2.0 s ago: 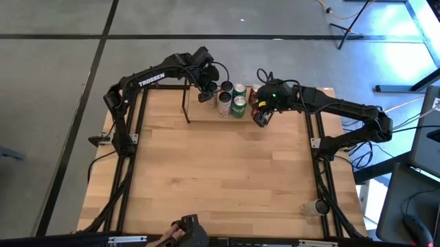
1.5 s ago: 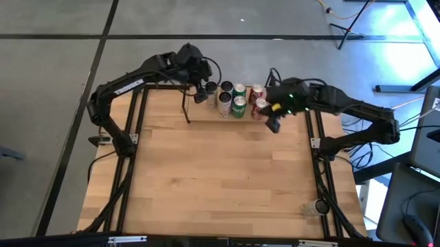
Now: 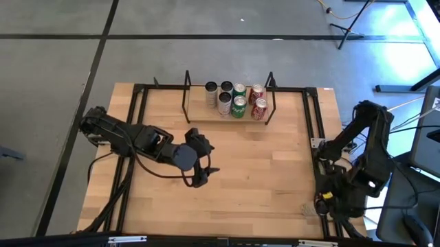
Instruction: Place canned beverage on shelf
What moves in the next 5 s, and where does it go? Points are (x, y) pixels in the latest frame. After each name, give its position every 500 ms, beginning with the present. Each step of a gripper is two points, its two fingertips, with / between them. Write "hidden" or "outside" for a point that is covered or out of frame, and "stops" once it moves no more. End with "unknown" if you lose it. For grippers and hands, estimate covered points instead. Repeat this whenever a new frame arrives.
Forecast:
silver can with black top: (316, 208) (316, 208) hidden hidden (257, 173) hidden hidden (229, 158) stops
robot's left gripper: (215, 149)/(219, 168) (215, 149)/(220, 167) (215, 148)/(219, 167) (211, 150)/(212, 170) (183, 149)/(182, 168) (172, 147)/(172, 164) (175, 146)/(176, 163) (182, 146)/(184, 163) (218, 146)/(221, 162) (231, 147)/(235, 161) (232, 147)/(236, 159)
robot's right gripper: (325, 207)/(326, 189) (322, 219)/(321, 200) (319, 216)/(319, 197) (309, 209)/(307, 197) (257, 172)/(256, 160) (236, 158)/(235, 148) (232, 159)/(231, 149) (233, 165)/(231, 149) (256, 159)/(255, 142) (276, 166)/(277, 150) (275, 166)/(276, 151)

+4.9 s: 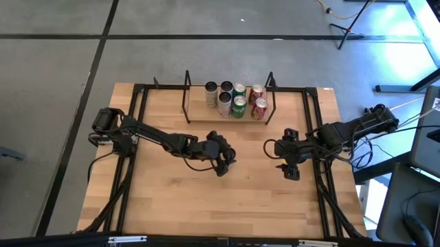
silver can with black top: (229, 158) (226, 154) (214, 132) (207, 111) (209, 106) stops
robot's left gripper: (231, 147)/(236, 160) (232, 149)/(235, 158) (216, 122)/(220, 130) (203, 94)/(210, 99) (208, 95)/(216, 101) (211, 96)/(218, 101) (211, 96)/(219, 102) (209, 94)/(218, 103) (202, 106)/(206, 114) (190, 137)/(191, 137) (190, 138)/(190, 139)
robot's right gripper: (276, 166)/(277, 151) (275, 164)/(276, 149) (273, 161)/(275, 145) (273, 161)/(274, 145) (271, 161)/(273, 145) (271, 161)/(272, 145) (271, 161)/(272, 145) (270, 162)/(272, 146) (262, 156)/(264, 144) (265, 139)/(265, 137) (277, 138)/(277, 135)

